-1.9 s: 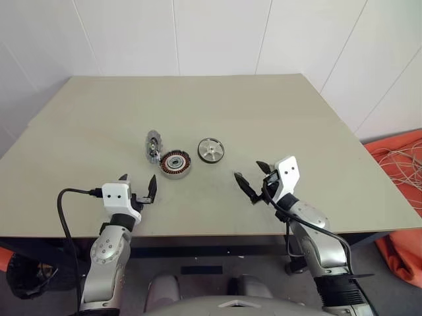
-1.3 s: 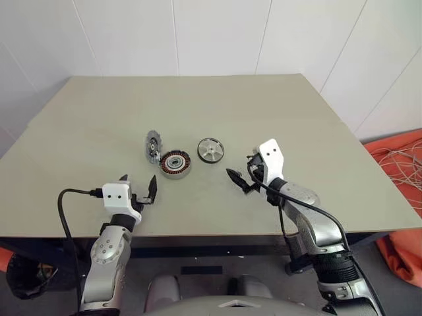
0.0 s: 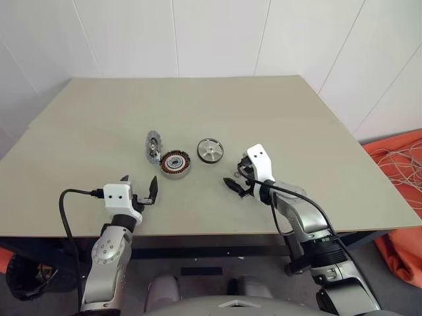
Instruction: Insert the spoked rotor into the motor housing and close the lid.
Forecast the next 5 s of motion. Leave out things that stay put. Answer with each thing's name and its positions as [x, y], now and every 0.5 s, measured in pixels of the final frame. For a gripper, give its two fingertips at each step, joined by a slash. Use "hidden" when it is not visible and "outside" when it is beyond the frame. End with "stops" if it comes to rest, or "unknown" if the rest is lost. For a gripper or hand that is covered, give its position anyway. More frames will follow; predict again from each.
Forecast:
small metal ring: [238, 175] [236, 174] [225, 170] [199, 167] [186, 165] [173, 164] [171, 162] [175, 161] stops
right gripper: [223, 178]/[242, 165] [228, 176]/[239, 169] [222, 171]/[228, 168] [196, 167]/[201, 164] [184, 166]/[188, 162] [170, 165]/[175, 161] [169, 163]/[174, 159] [163, 167]/[178, 153] [168, 158]/[173, 155] [170, 162]/[173, 161] [169, 161]/[172, 159]

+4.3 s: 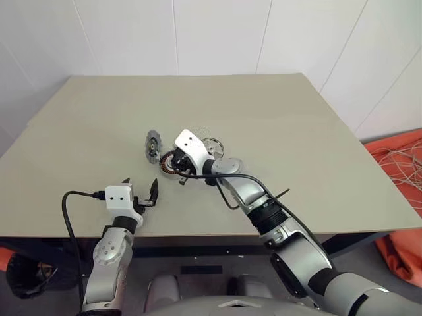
right gripper: [171, 163]/[173, 161] [169, 161]/[172, 159] [169, 162]/[172, 159] [169, 162]/[172, 159] [197, 140]/[200, 138] [207, 149]/[211, 150] [208, 148]/[214, 153] [211, 144]/[215, 151] [209, 147]/[213, 153] [205, 149]/[210, 154] [205, 149]/[209, 154]

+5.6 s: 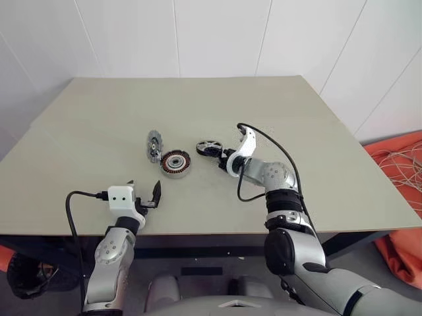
spoked rotor: [209, 149] [207, 148] [206, 149] [198, 153] [189, 157] [182, 159] [176, 153] [172, 152] [172, 155] [174, 159] [174, 159]
right gripper: [205, 149]/[208, 153] [209, 148]/[212, 152] [211, 150]/[213, 154] [205, 154]/[207, 158] [197, 158]/[199, 163] [189, 159]/[191, 164] [181, 154]/[184, 159] [177, 152]/[180, 157] [176, 149]/[181, 159] [174, 145]/[183, 162] [178, 140]/[188, 157]

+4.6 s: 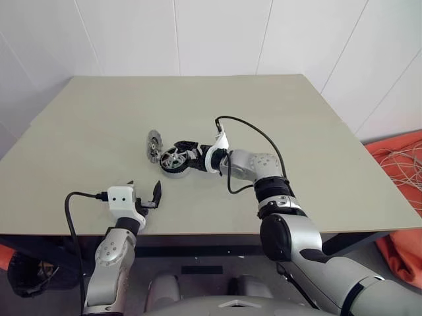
right gripper: [174, 144]/[184, 163] [179, 140]/[189, 156] [190, 141]/[192, 144] [170, 145]/[172, 146] [169, 153]/[171, 151] [172, 159]/[176, 154] [173, 159]/[180, 148] [166, 180]/[171, 159] [173, 184]/[174, 163] [176, 182]/[176, 163] [180, 181]/[178, 164]

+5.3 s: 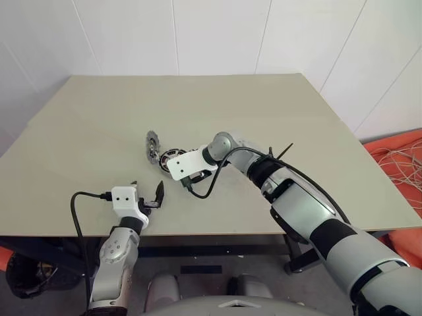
spoked rotor: [174, 161] [178, 159] [183, 157] [206, 164] [221, 167] [223, 166] [223, 170] [218, 175] [214, 179] stops
motor housing with hinged lid: [169, 159] [174, 157] [180, 154] [205, 161] [220, 162] [222, 162] [222, 166] [217, 170] [214, 173] stops
right gripper: [183, 180]/[179, 164] [185, 174]/[183, 163] [188, 169]/[186, 163] [210, 178]/[210, 171] [218, 178]/[219, 172] [214, 172]/[217, 168] [210, 173]/[214, 170] [201, 174]/[205, 170] [169, 164]/[173, 159] [184, 170]/[183, 147] [214, 192]/[201, 162]

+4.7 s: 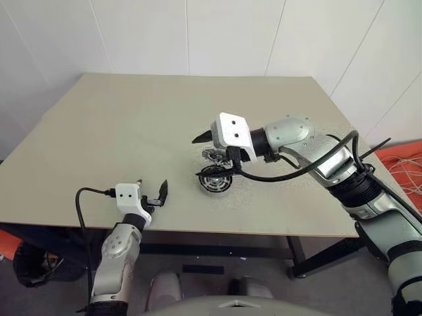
spoked rotor: [215, 178] [214, 178] [211, 178] [209, 179] [209, 179] [208, 179] [209, 179] [215, 178] [224, 177] [220, 176] [211, 175]
motor housing with hinged lid: [215, 174] [214, 174] [211, 174] [210, 174] [210, 175] [210, 175] [209, 174] [217, 171] [227, 170] [224, 171] [215, 171]
right gripper: [195, 174]/[192, 142] [224, 199]/[206, 172] [233, 201]/[216, 182] [229, 191]/[222, 183] [227, 191]/[220, 185] [229, 194]/[215, 186] [225, 191]/[217, 185] [228, 191]/[224, 184] [230, 192]/[228, 185] [215, 190]/[216, 182] [194, 186]/[198, 179]

